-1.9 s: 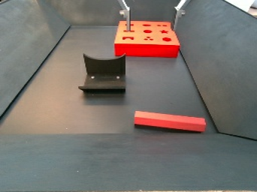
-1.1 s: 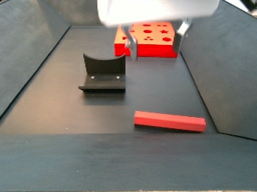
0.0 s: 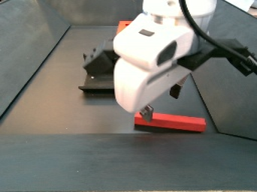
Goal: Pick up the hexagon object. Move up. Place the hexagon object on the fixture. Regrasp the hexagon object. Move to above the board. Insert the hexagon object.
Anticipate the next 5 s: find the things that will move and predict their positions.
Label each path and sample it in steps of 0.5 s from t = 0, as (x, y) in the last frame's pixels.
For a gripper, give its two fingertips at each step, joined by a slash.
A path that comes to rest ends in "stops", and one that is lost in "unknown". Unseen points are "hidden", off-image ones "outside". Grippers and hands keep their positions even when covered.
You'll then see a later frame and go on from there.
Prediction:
red hexagonal peg: (170, 121) (170, 121) (170, 119) (171, 117) (172, 113) (169, 109) (168, 105) (172, 97) (176, 85) (181, 72) (185, 53)
gripper: (149, 118)/(172, 98) (153, 126)/(171, 104) (153, 123)/(167, 100) (153, 121)/(166, 99) (156, 115)/(164, 101) (154, 111)/(160, 102) (153, 106)/(159, 97) (154, 99)/(161, 90) (155, 87)/(162, 78) (157, 74)/(165, 64) (162, 53)/(169, 44)

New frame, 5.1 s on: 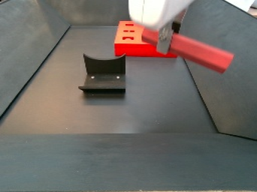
red hexagonal peg: (186, 49) (151, 29) (127, 25) (115, 24) (108, 21) (105, 21) (106, 21) (107, 26) (107, 37) (105, 50) (104, 61)
gripper: (162, 50)/(170, 41) (133, 28)/(145, 24) (114, 22)/(129, 22) (108, 22)/(124, 23) (100, 15)/(115, 16) (98, 14)/(112, 14) (99, 12)/(113, 11) (99, 11)/(113, 10) (100, 33)/(113, 34) (95, 47)/(118, 48) (89, 31)/(119, 33)

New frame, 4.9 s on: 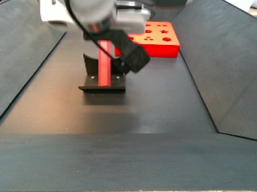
gripper: (90, 35)/(119, 37) (86, 12)/(119, 13) outside outside outside outside outside outside outside (87, 14)/(119, 12) (89, 37)/(119, 35)

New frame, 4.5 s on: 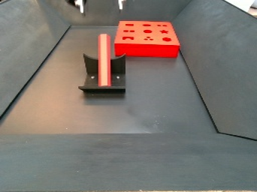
red hexagonal peg: (104, 61) (106, 57) (107, 54) (109, 43) (108, 19) (107, 4) hidden hidden hidden hidden (154, 0)
gripper: (87, 14)/(119, 12) (89, 37)/(119, 35) (99, 49)/(111, 48) (100, 32)/(114, 30) (98, 6)/(113, 5) outside outside outside outside outside outside

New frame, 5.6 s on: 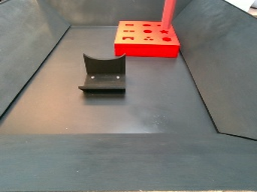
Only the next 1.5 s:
red hexagonal peg: (169, 5) (173, 15) (173, 17) (174, 19)
gripper: outside outside/(181, 0) (169, 3)/(180, 5) (167, 4)/(178, 6)

